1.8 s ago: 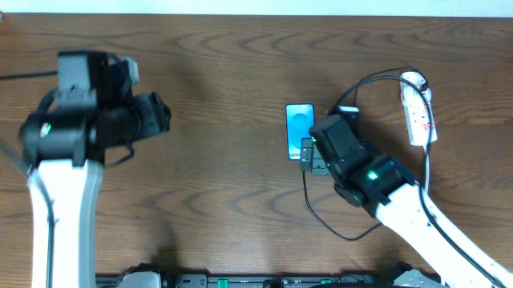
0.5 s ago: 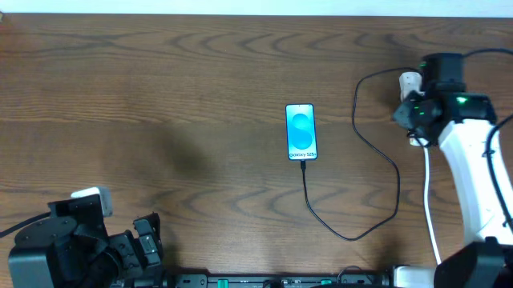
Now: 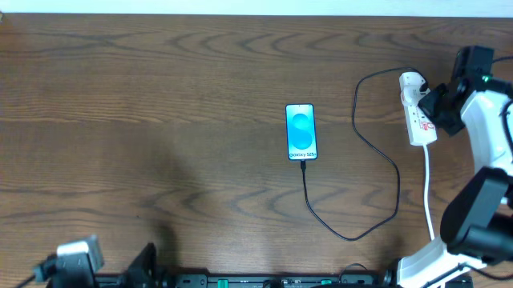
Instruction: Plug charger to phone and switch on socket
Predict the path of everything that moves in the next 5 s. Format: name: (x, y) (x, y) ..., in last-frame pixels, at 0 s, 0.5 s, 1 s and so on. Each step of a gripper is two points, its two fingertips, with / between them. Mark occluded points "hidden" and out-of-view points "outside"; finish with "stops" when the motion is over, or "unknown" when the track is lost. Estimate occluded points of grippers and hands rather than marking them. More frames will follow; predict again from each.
robot's left gripper: (104, 246)/(162, 239) (101, 283)/(161, 279) stops
robot's right gripper: (437, 117)/(437, 117) (435, 105)/(435, 105) (435, 103)/(435, 103) (436, 101)/(436, 101) (430, 110)/(430, 110) (430, 108)/(430, 108) (430, 106)/(430, 106) (427, 109)/(427, 109) (410, 112)/(410, 112) (451, 115)/(451, 115) (435, 113)/(435, 113)

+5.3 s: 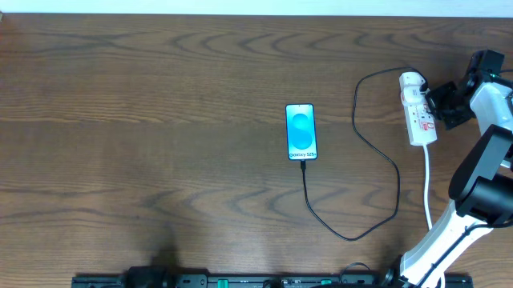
robot's left gripper: (102, 286)/(162, 282) (102, 286)/(162, 282) (102, 286)/(162, 282) (102, 286)/(162, 282) outside/(162, 286) outside outside outside (92, 270)/(155, 275) (122, 166)/(172, 169) (133, 163)/(176, 161)
robot's right gripper: (432, 112)/(432, 112) (432, 105)/(432, 105) (429, 105)/(429, 105) (427, 105)/(427, 105) (425, 108)/(425, 108) (440, 94)/(440, 94) outside outside outside outside outside

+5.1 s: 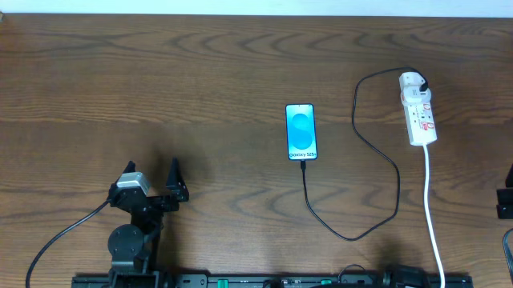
robot's right gripper: outside outside outside outside (485, 137)/outside (465, 167)/outside (429, 160)/(482, 169) (389, 157)/(437, 154) (375, 160)/(419, 157) (372, 165)/(416, 164) (374, 165)/(419, 164)

